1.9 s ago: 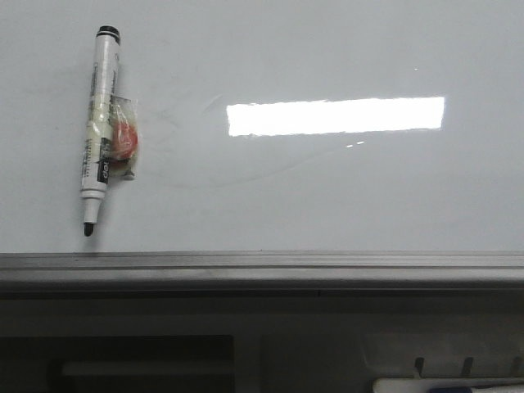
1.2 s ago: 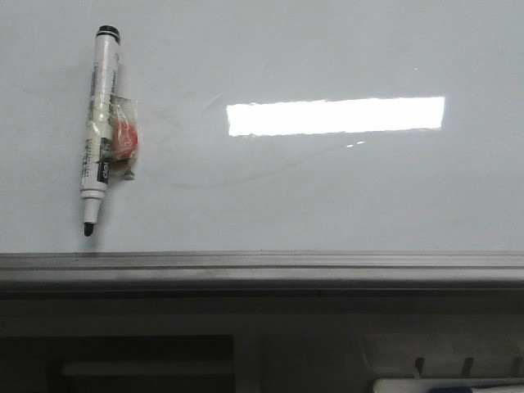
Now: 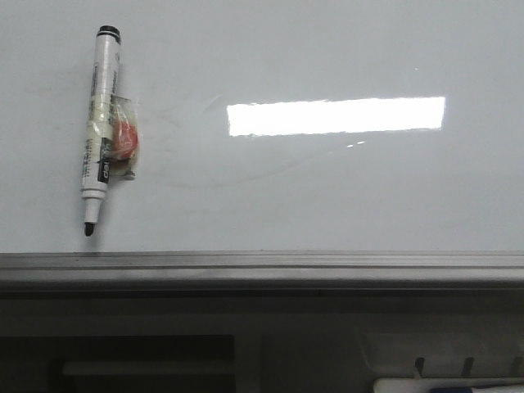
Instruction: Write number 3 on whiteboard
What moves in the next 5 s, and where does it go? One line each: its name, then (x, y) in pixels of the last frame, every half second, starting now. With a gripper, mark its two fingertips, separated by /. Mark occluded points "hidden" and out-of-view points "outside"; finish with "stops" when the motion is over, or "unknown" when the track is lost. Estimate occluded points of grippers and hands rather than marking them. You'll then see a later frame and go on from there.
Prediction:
white marker with taped red magnet: (102, 129) (102, 129) (102, 129) (102, 129) (102, 129) (102, 129) (105, 129) (119, 126) (139, 133) (171, 99) (204, 113)
left gripper: outside outside outside outside outside (50, 112)/(31, 95) (116, 169)/(94, 148) (129, 177)/(108, 157) (141, 195)/(124, 178) (160, 173)/(141, 149) (168, 184)/(155, 151)

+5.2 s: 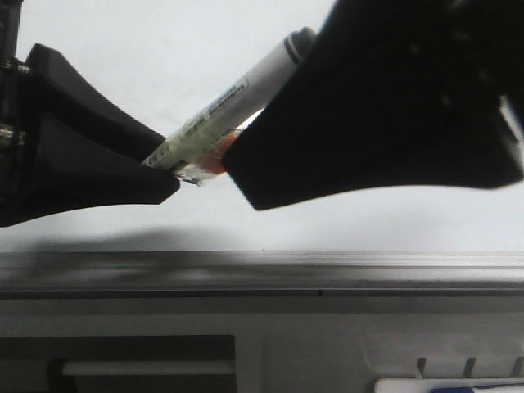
white marker with taped red magnet: (217, 119) (220, 123) (224, 128) (245, 88) (273, 2) (254, 1) (273, 8) (271, 41) (238, 99) (228, 58) (192, 75)
left gripper: (171, 189)/(161, 151) (182, 198)/(167, 145) (193, 207)/(173, 139) (156, 151)/(132, 92) (66, 25)/(42, 3) (54, 18)/(33, 2) (54, 18)/(33, 2) (54, 21)/(33, 2) (54, 27)/(33, 4) (105, 94)/(82, 52) (190, 185)/(162, 123)
right gripper: (240, 183)/(274, 115) (234, 164)/(264, 111) (227, 144)/(254, 108) (224, 132)/(247, 106) outside outside outside (264, 35)/(285, 24) (224, 97)/(247, 79) (220, 44)/(246, 31) (185, 52)/(215, 39)

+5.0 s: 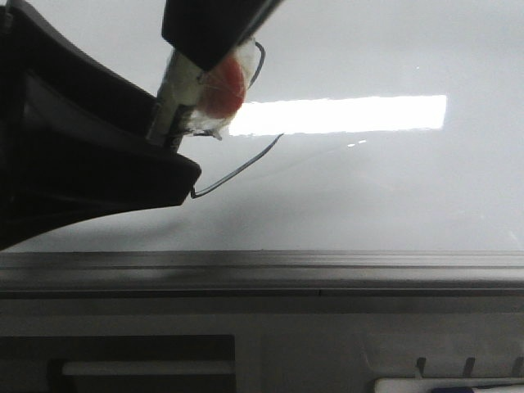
white marker with taped red magnet: (192, 75) (182, 59) (172, 66) (115, 84) (94, 104) (100, 105) stops
left gripper: (190, 185)/(162, 123) (188, 151)/(162, 113) (183, 147)/(158, 111) (138, 148)/(108, 103) (120, 157)/(83, 82) (124, 156)/(84, 82) outside outside outside outside outside
right gripper: (185, 52)/(215, 39) (176, 43)/(205, 29) (152, 39)/(184, 25) (191, 7)/(205, 3) (192, 8)/(206, 4) (190, 9)/(206, 4) outside outside outside outside outside

